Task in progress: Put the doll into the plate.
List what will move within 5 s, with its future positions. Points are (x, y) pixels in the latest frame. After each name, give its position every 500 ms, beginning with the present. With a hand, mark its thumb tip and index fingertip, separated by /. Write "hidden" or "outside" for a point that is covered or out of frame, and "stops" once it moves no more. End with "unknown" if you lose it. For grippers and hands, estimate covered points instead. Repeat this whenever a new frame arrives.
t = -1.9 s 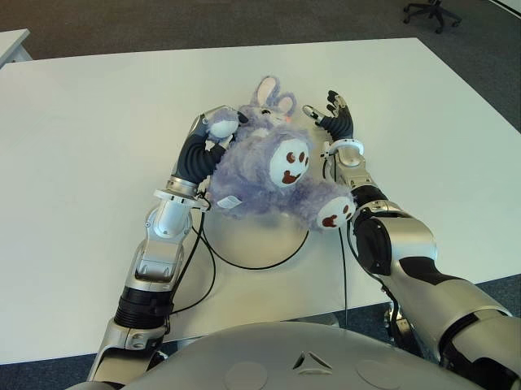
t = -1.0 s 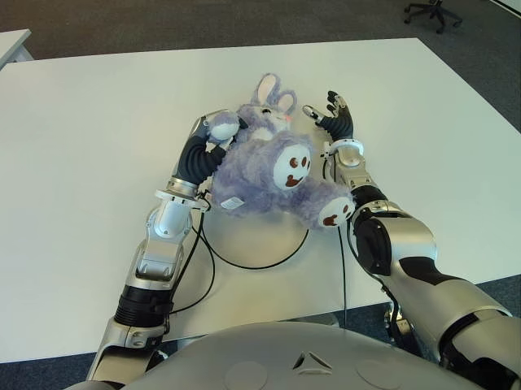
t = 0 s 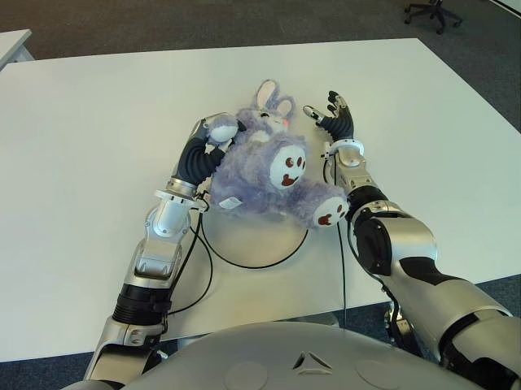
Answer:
left robot hand: (232, 140)/(245, 128) (233, 143)/(245, 122) (236, 143)/(242, 113) (240, 139)/(238, 105) (243, 140)/(237, 104) (246, 144)/(234, 103) (245, 151)/(230, 95) (239, 156)/(220, 89) (232, 153)/(214, 87) (223, 151)/(207, 86) (214, 148)/(201, 85)

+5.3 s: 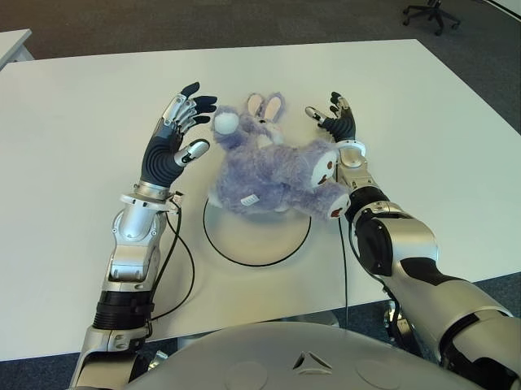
left robot hand: (208, 145)/(199, 84) (195, 138)/(185, 79) (191, 132)/(179, 75) (187, 123)/(173, 71) (180, 112)/(169, 64) (179, 106)/(169, 63) (180, 102)/(171, 64) (181, 100)/(171, 65) (181, 99)/(169, 66) stops

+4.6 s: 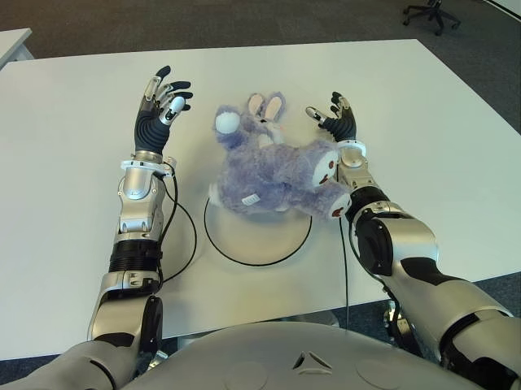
left robot hand: (182, 98)/(169, 67) (183, 98)/(169, 69) (182, 96)/(167, 70) (181, 95)/(167, 73) (180, 95)/(164, 74) (180, 97)/(162, 76) (183, 99)/(164, 81) (183, 102)/(165, 86) (182, 102)/(164, 91) stops

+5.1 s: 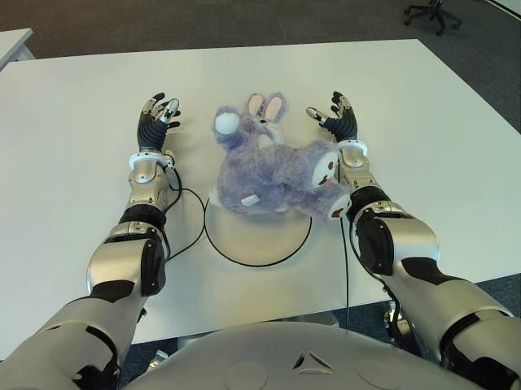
left robot hand: (177, 100)/(164, 94) (174, 99)/(162, 94) (174, 99)/(163, 94) (173, 100)/(158, 92) (169, 97)/(145, 87) (169, 97)/(144, 87) (168, 98)/(143, 87) (170, 100)/(144, 88) (172, 102)/(146, 90) (175, 104)/(150, 95) (179, 105)/(153, 97)

